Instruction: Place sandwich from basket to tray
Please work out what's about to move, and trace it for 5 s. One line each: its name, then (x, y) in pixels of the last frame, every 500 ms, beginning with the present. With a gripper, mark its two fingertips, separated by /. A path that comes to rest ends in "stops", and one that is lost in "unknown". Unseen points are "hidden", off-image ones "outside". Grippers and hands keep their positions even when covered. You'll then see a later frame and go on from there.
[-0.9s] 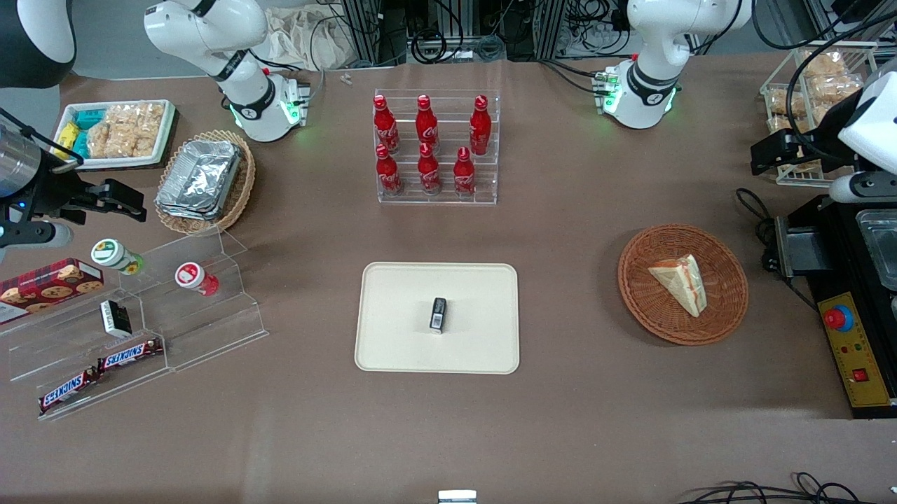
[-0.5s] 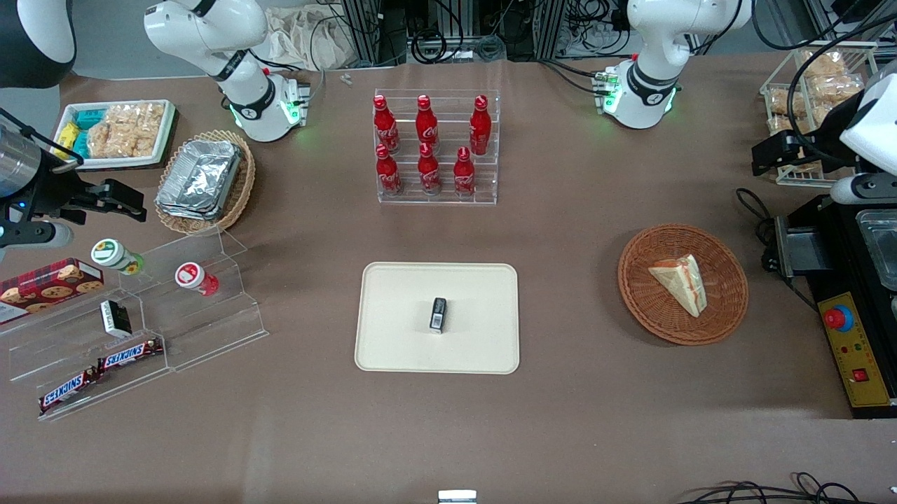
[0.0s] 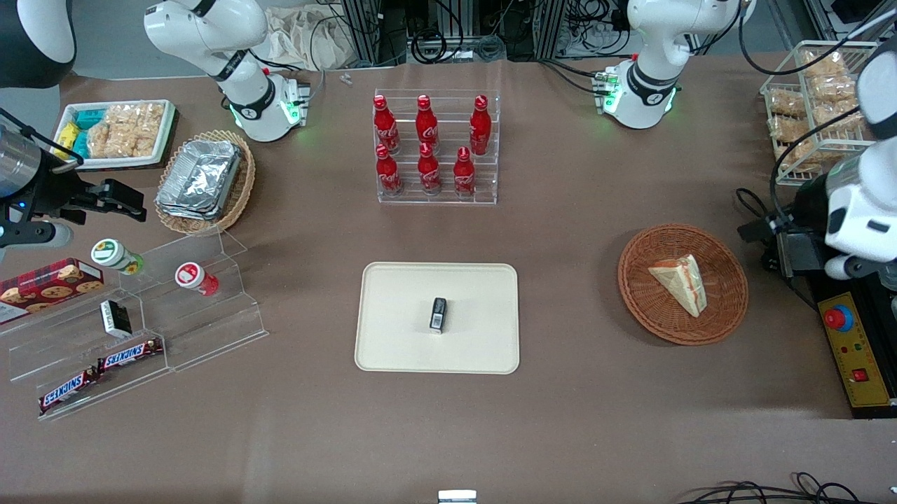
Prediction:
triangular wrapped sandwich: (681, 283) (681, 283) (681, 283) (688, 280) (698, 271) (657, 263) (560, 278) (532, 302) (504, 325) stops
right gripper: (743, 239)/(740, 228) (714, 258)/(718, 246) (686, 277)/(697, 264) (678, 285)/(692, 271) (690, 269)/(704, 258) (647, 245)/(665, 239) (547, 257)/(565, 254) (518, 283)/(537, 281) (490, 307)/(511, 307) (484, 315)/(516, 314) (541, 314)/(568, 315)

